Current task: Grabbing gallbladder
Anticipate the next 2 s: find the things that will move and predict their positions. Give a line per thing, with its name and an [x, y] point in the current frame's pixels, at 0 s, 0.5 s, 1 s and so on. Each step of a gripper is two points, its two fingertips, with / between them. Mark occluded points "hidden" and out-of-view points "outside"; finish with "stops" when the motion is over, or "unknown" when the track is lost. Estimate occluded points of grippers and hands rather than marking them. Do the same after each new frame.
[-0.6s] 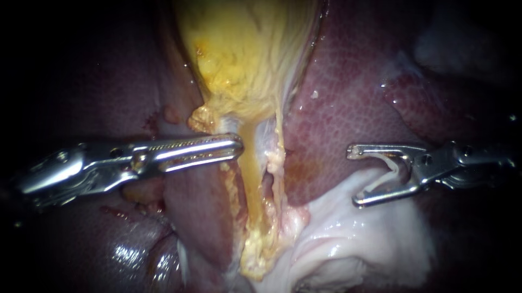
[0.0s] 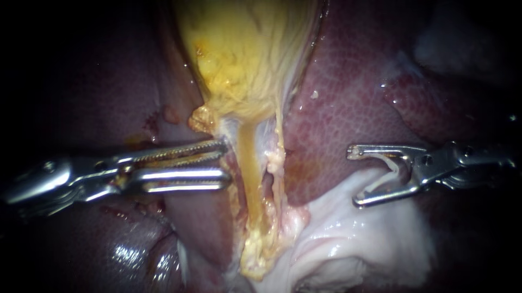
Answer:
left gripper: [226, 145]/[230, 179] [185, 129]/[189, 171] [193, 95]/[201, 136] [209, 98]/[219, 124] [213, 120]/[219, 126]

